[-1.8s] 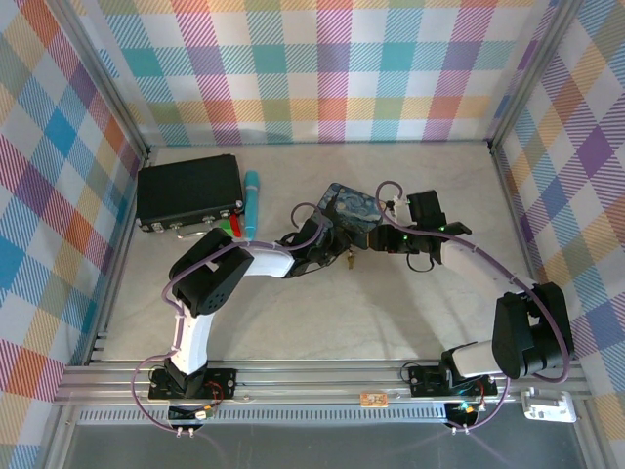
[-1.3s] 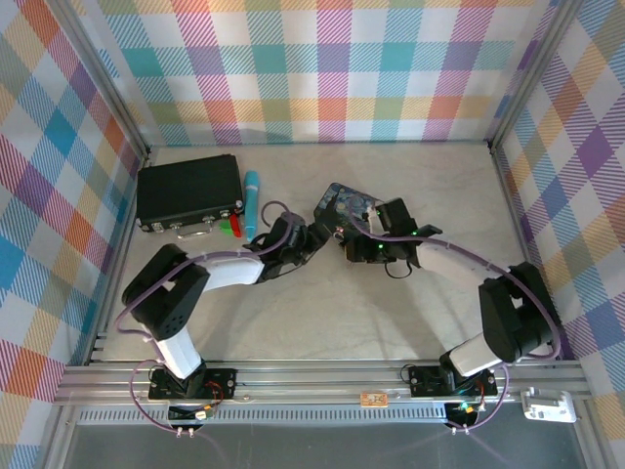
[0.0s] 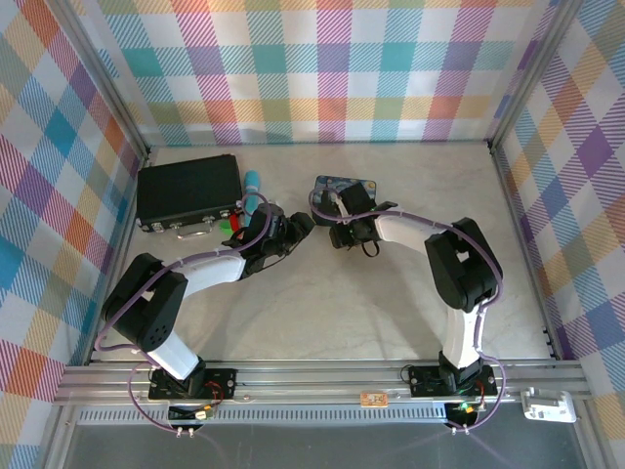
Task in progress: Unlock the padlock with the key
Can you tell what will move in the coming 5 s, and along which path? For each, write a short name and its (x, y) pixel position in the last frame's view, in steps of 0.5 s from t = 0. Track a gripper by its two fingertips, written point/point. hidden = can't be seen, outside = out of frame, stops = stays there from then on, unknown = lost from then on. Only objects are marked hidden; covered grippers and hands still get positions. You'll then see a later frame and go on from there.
small black padlock: (343, 229) (343, 229) (341, 227) (339, 225) (338, 223) (335, 221) stops
small keys on a ring: (349, 242) (348, 240) (347, 238) (345, 236) (344, 235) (339, 234) (337, 232) stops
robot's left gripper: (299, 235)/(311, 223) (297, 236)/(308, 224) (303, 238)/(313, 227) (316, 230)/(324, 222) (317, 231)/(325, 221) (307, 230)/(314, 219) (303, 228)/(310, 217) (297, 225)/(304, 214) (298, 218)/(305, 207) (330, 220)/(344, 212) (325, 231)/(344, 226)
robot's right gripper: (338, 239)/(352, 234) (346, 238)/(353, 235) (347, 235)/(347, 235) (342, 231)/(342, 231) (343, 233)/(345, 231) (334, 234)/(341, 230) (330, 233)/(339, 228) (331, 237)/(340, 231) (334, 231)/(347, 227) (367, 217)/(387, 219) (370, 212)/(390, 216)

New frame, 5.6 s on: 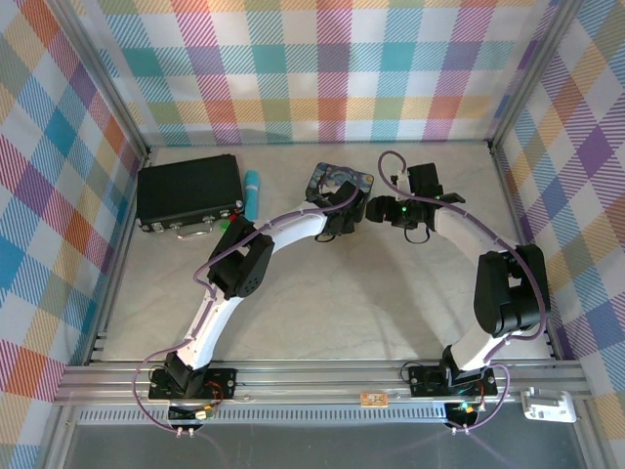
blue painted tin box: (339, 192) (345, 185) (338, 188) (334, 185) (331, 184) (330, 185) (330, 187) (330, 189) (332, 200) (334, 211) (333, 220)
small black padlock: (334, 218) (336, 213) (326, 215) (316, 210) (312, 209) (310, 207) (307, 205) (305, 202) (306, 214) (307, 227) (307, 237)
small keys on a ring: (337, 230) (336, 227) (331, 231) (320, 224) (317, 224) (313, 222) (309, 219) (305, 216) (307, 228) (310, 240) (311, 250)
robot's left gripper: (325, 224)/(342, 223) (328, 220)/(333, 219) (319, 221)/(322, 221) (311, 212)/(314, 211) (309, 211)/(311, 209) (306, 213)/(309, 211) (298, 207)/(301, 206) (299, 202)/(301, 202) (297, 216)/(299, 216) (297, 236)/(300, 236) (282, 248)/(304, 243)
robot's right gripper: (369, 213)/(388, 217) (369, 213)/(388, 217) (369, 213)/(388, 217) (368, 214)/(388, 218) (365, 210)/(387, 215) (344, 177)/(365, 179) (339, 189)/(354, 191) (344, 193)/(358, 193) (350, 208)/(363, 207) (358, 218)/(375, 218) (363, 222)/(385, 228)

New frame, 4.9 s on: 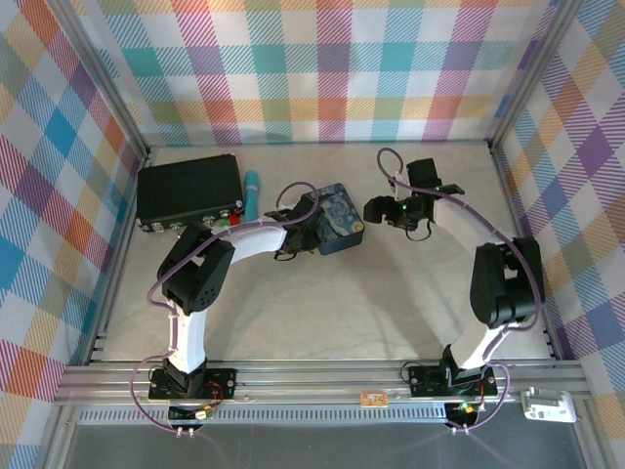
blue painted tin box: (335, 220) (325, 223) (320, 211) (321, 207) (322, 206) (322, 204) (325, 199) (328, 200) stops
small black padlock: (309, 236) (303, 241) (303, 236) (307, 234) (307, 232) (307, 230) (320, 225) (332, 222) (330, 222) (326, 222) (323, 227)
small keys on a ring: (311, 249) (310, 251) (312, 247) (314, 243) (314, 243) (314, 242) (331, 235) (343, 230) (341, 228) stops
robot's left gripper: (286, 245)/(305, 241) (272, 237)/(302, 229) (272, 218)/(297, 208) (286, 230)/(301, 225) (276, 205)/(298, 194) (283, 195)/(304, 184) (294, 213)/(313, 201) (295, 209)/(314, 198) (299, 204)/(315, 197) stops
robot's right gripper: (365, 218)/(387, 222) (328, 236)/(350, 244) (326, 214)/(347, 224) (339, 200)/(358, 207) (305, 251)/(326, 252) (297, 236)/(319, 240) (319, 222)/(342, 224) (337, 232)/(353, 232) (331, 227)/(345, 226) (326, 226)/(337, 224) (325, 229)/(341, 228)

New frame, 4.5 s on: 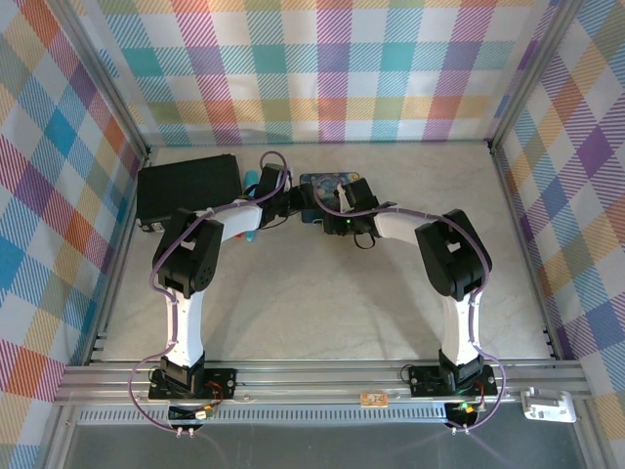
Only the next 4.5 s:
blue painted tin box: (330, 197) (333, 199) (334, 199) (334, 199) (334, 198) (335, 191) (335, 185) stops
robot's left gripper: (301, 204)/(315, 197) (302, 207)/(319, 198) (272, 189)/(297, 177) (239, 224)/(268, 215) (310, 231)/(337, 224) (326, 203)/(352, 196) (314, 201)/(341, 196) (235, 213)/(269, 210) (187, 247)/(221, 242) (188, 241)/(222, 236)
robot's right gripper: (326, 226)/(338, 224) (325, 229)/(341, 228) (358, 222)/(381, 222) (409, 238)/(437, 241) (417, 232)/(445, 233) (419, 230)/(451, 232) (414, 225)/(446, 227) stops

